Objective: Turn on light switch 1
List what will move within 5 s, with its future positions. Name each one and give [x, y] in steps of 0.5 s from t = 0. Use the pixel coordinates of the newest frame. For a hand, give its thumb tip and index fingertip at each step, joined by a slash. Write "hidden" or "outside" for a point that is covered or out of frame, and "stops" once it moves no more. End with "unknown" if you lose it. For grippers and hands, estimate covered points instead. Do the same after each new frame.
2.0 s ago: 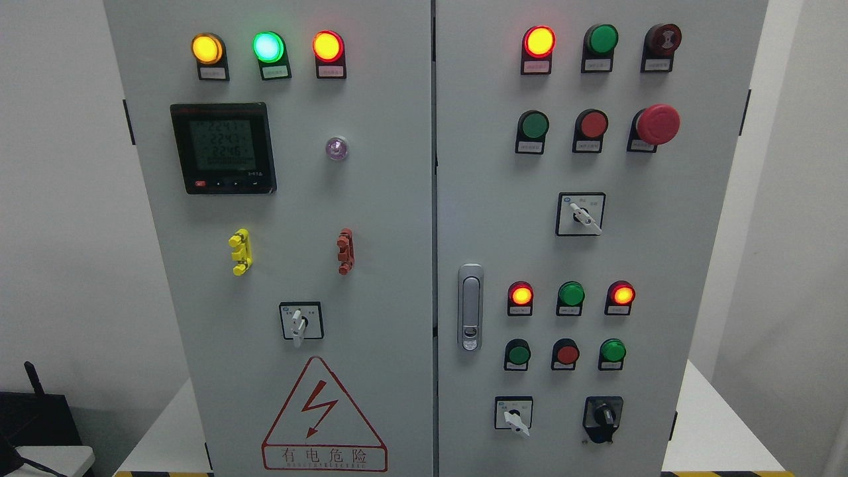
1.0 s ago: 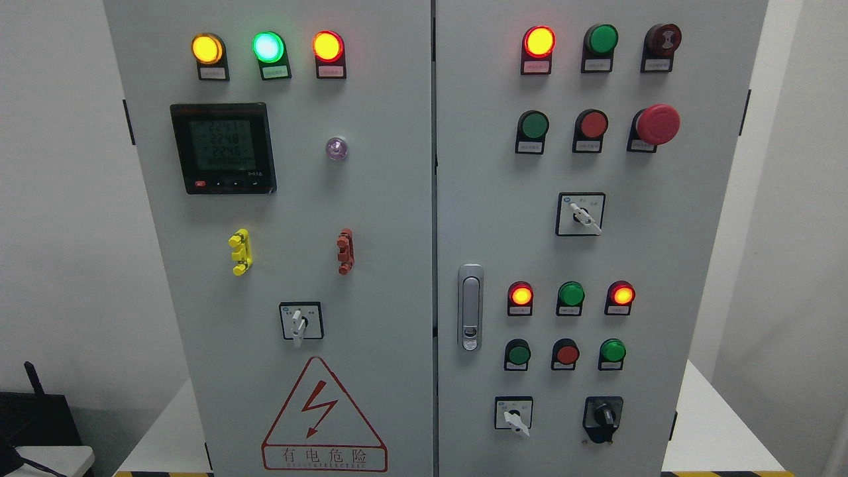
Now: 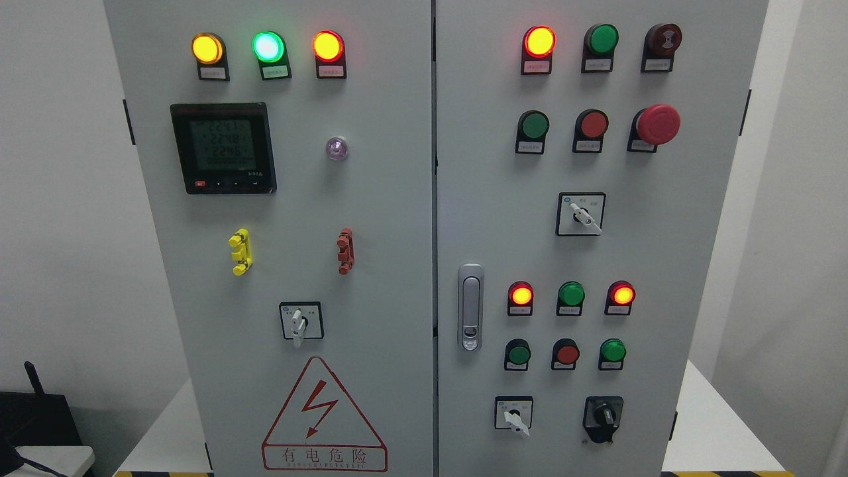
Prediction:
robot hand: outside outside outside outside [52, 433]/[83, 405] [103, 389]/[128, 369] [156, 380]/[174, 368] [213, 370]/[217, 367] [251, 357]/[242, 360] [262, 349]/[250, 359] [277, 346]/[262, 358]

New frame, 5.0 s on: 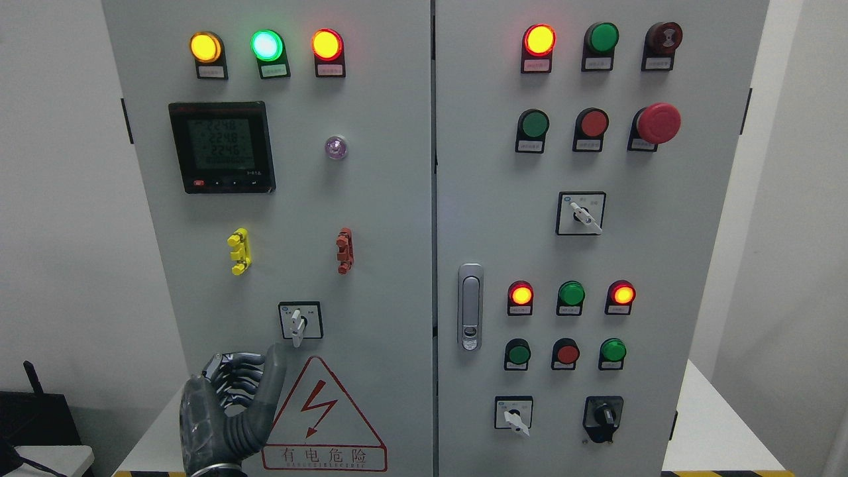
robot hand: [277, 346]/[262, 358] [284, 342]/[266, 354] [289, 341]/[273, 354] [295, 331]/[280, 346] [302, 324]/[287, 339] [305, 323]/[290, 338] [307, 321]/[291, 337] stops

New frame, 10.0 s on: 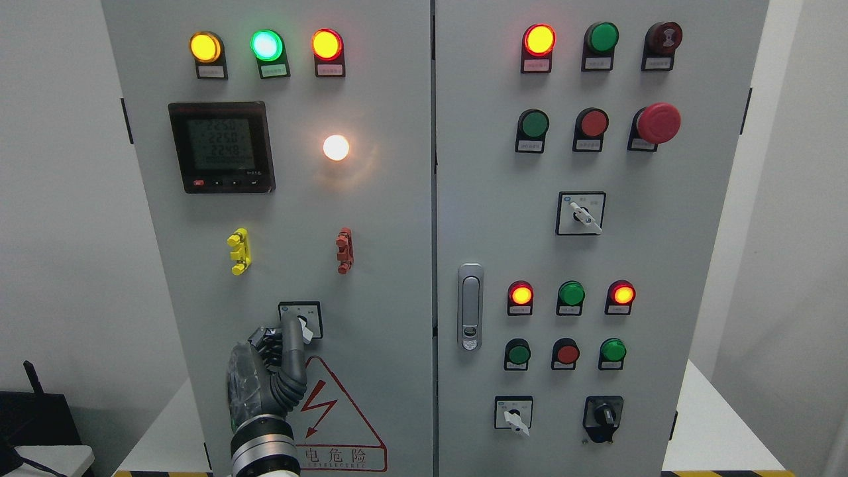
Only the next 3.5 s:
robot hand: [290, 313]/[285, 333] [293, 311]/[287, 331] [296, 314]/[286, 335] [289, 341]/[280, 358] [268, 397]/[267, 399] [247, 452]/[254, 440] outside outside

